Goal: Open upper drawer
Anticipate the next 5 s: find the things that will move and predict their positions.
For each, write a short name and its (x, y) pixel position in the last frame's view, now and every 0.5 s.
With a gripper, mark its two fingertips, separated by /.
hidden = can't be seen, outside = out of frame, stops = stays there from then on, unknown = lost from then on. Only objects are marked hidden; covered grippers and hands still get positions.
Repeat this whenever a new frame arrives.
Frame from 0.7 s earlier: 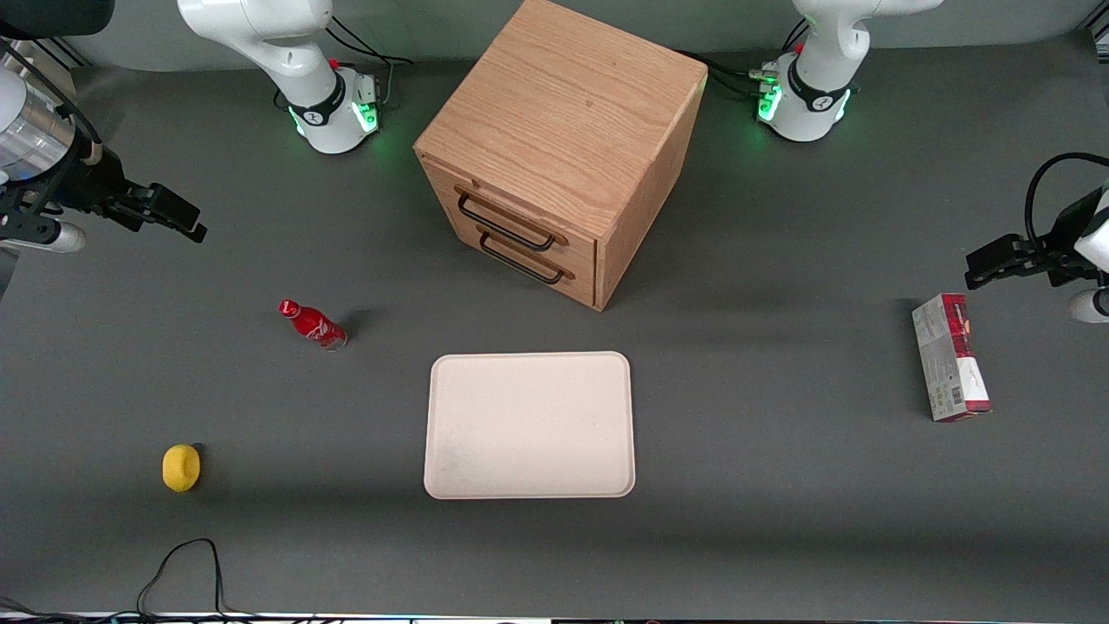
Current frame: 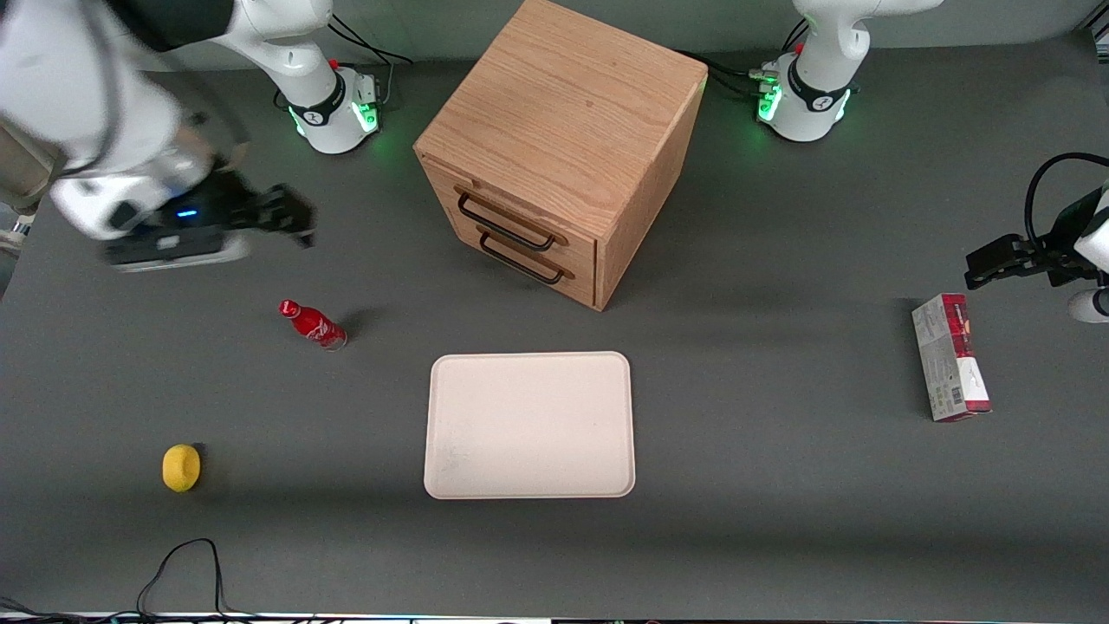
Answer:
wooden upper drawer with black handle: (549, 151) (549, 151) (549, 151) (549, 151) (549, 151) (546, 156) (533, 177) (512, 213) (491, 248) (475, 275) (471, 283)
left gripper: (308, 244)/(314, 229) (392, 211)/(385, 198) (467, 184)/(450, 174) (485, 202)/(470, 193) (503, 220)/(490, 212) (509, 235)/(497, 228) (494, 259)/(482, 252) (467, 298)/(455, 291) (434, 327)/(417, 316) (401, 344)/(378, 327) (372, 345)/(345, 326)

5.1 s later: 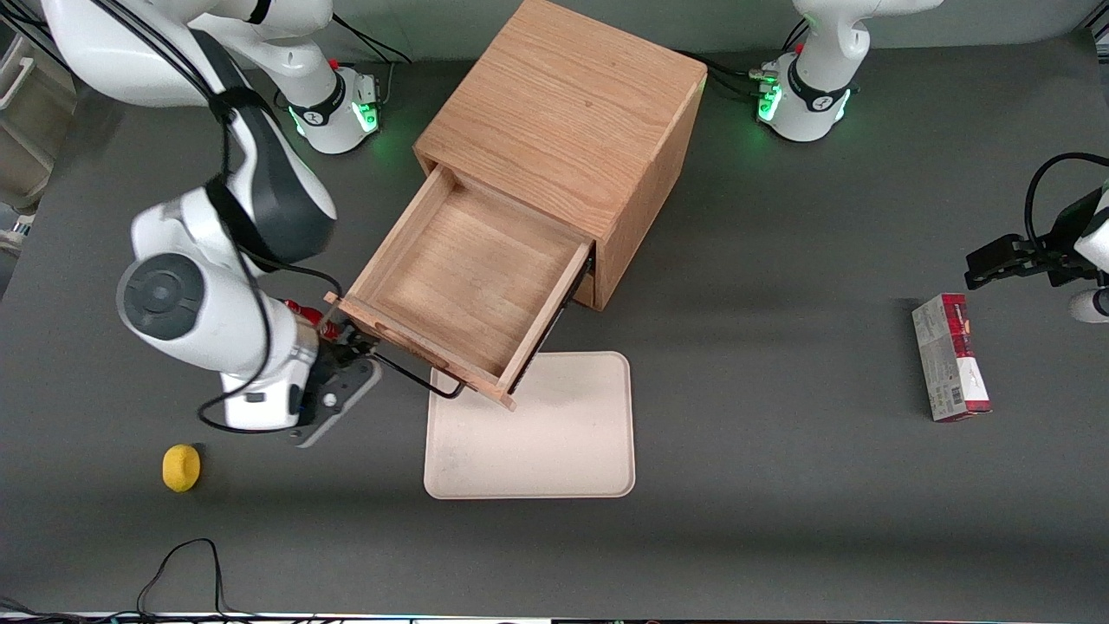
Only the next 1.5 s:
left gripper: (364, 345)/(336, 326) (304, 301)/(288, 285) (244, 257)/(241, 243) (204, 229)/(210, 217)

